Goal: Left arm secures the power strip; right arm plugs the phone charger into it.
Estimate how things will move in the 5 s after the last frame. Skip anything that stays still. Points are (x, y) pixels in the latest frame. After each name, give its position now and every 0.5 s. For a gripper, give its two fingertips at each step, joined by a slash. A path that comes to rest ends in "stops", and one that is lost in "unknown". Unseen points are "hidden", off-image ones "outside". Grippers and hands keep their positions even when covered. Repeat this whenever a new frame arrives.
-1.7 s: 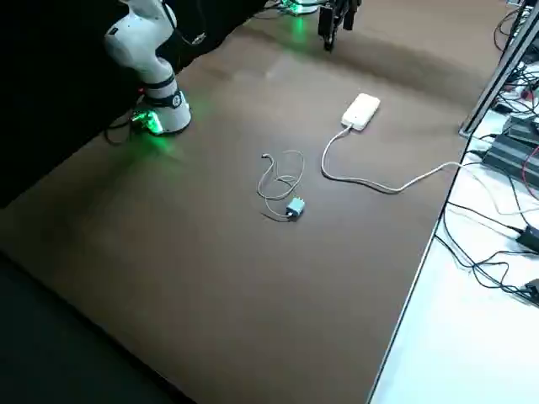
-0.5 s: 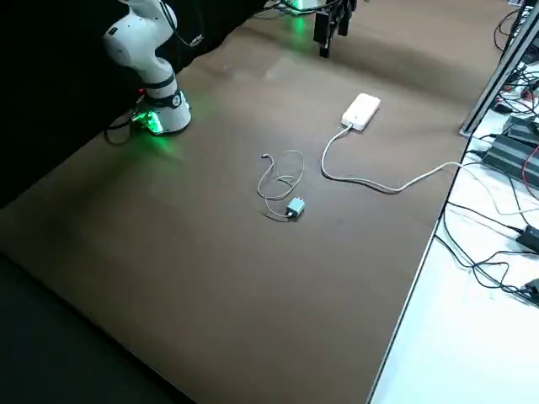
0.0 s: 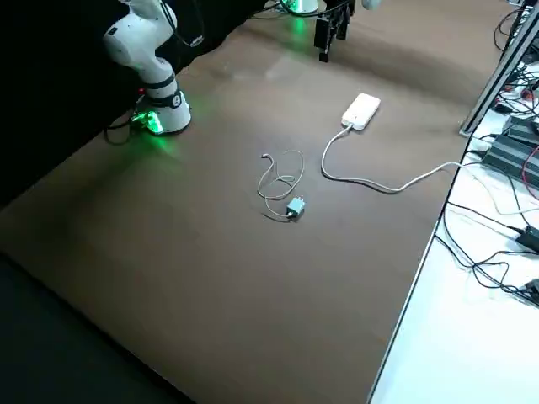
robot's left gripper: outside outside outside outside outside outside outside (418, 24)/(418, 24) (403, 52)/(403, 52) (382, 73)/(382, 73) (371, 86)/(371, 86)
robot's right gripper: (323, 63)/(339, 43) (322, 64)/(338, 44) (319, 69)/(334, 48) (317, 75)/(329, 53) (317, 84)/(326, 60) (314, 109)/(308, 81) (309, 143)/(286, 118) (301, 174)/(273, 159) (305, 193)/(278, 182) (305, 213)/(281, 198) (305, 212)/(282, 198)

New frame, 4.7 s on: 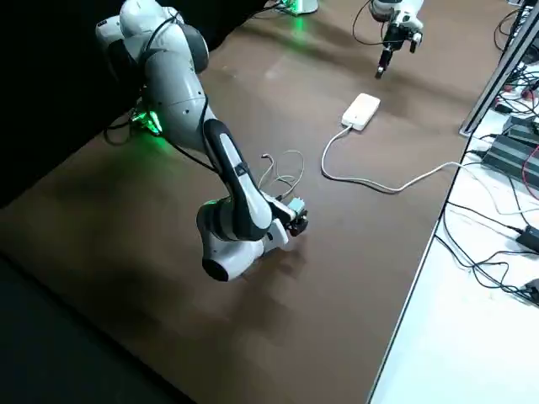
robot's left gripper: (377, 78)/(377, 78) (368, 92)/(368, 92) (368, 96)/(368, 96) stops
robot's right gripper: (305, 212)/(282, 198) (305, 213)/(283, 199) (303, 212)/(282, 199) (302, 210)/(283, 198) (306, 210)/(287, 198) (306, 210)/(287, 199) (305, 210)/(288, 200) (302, 209)/(291, 202) (300, 212)/(289, 205) (306, 200)/(293, 191) (326, 166)/(316, 152)

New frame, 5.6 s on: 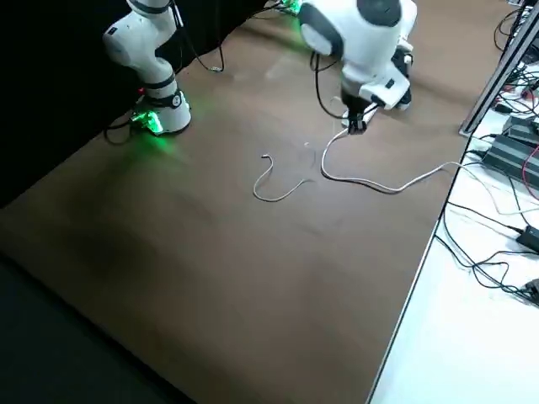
light blue phone charger with white cable: hidden hidden hidden (358, 92) (353, 92) (349, 93) (347, 94) (354, 97) (355, 99) stops
robot's right gripper: (350, 132)/(348, 117) (358, 109)/(360, 96) (361, 91)/(366, 81) (353, 92)/(358, 84) (341, 91)/(347, 83) (336, 92)/(341, 86) (345, 96)/(352, 90) (352, 99)/(358, 92) (353, 103)/(359, 96) stops

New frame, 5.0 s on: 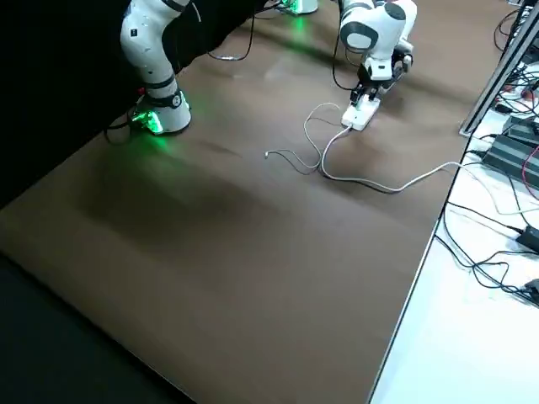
robot's right gripper: (354, 105)/(360, 99) (354, 106)/(359, 100) (354, 107)/(359, 101) (354, 108)/(359, 101) (354, 108)/(359, 101) (354, 108)/(359, 102) (355, 110)/(359, 104) (355, 114)/(361, 106) (363, 113)/(373, 99) (378, 101)/(394, 85) (361, 91)/(383, 73)

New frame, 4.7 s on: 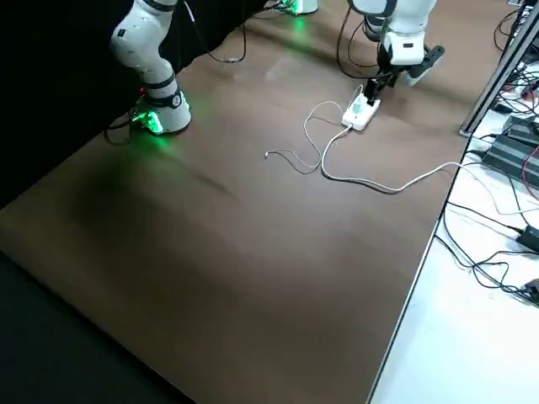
robot's left gripper: (376, 97)/(376, 97) (383, 92)/(383, 92) (394, 79)/(394, 79) (418, 52)/(416, 55) (436, 18)/(434, 26) (448, 4)/(451, 4) outside outside outside outside outside
robot's right gripper: (368, 105)/(387, 88) (355, 74)/(378, 55) (341, 60)/(363, 43) (347, 61)/(363, 44) (335, 58)/(352, 41) (334, 59)/(350, 42) (333, 60)/(349, 43) (332, 60)/(348, 43) (332, 61)/(348, 44) (331, 62)/(347, 45) (327, 61)/(344, 44)

